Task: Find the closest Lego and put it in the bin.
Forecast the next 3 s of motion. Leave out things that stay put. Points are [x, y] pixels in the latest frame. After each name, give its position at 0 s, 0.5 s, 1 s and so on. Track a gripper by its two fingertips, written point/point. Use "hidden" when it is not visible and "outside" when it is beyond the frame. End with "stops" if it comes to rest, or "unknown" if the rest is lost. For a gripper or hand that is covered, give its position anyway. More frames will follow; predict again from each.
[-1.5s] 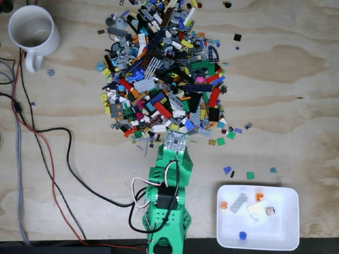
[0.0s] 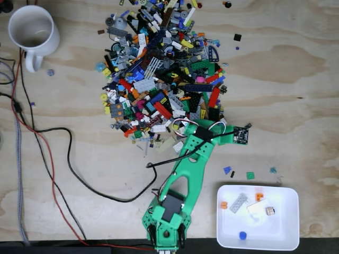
gripper: [203, 139]/[206, 130] [206, 140]/[209, 132] [206, 139]/[209, 132] [202, 133]/[203, 128] [237, 155]/[237, 150] [261, 219]/[261, 213] [278, 214]/[277, 203]

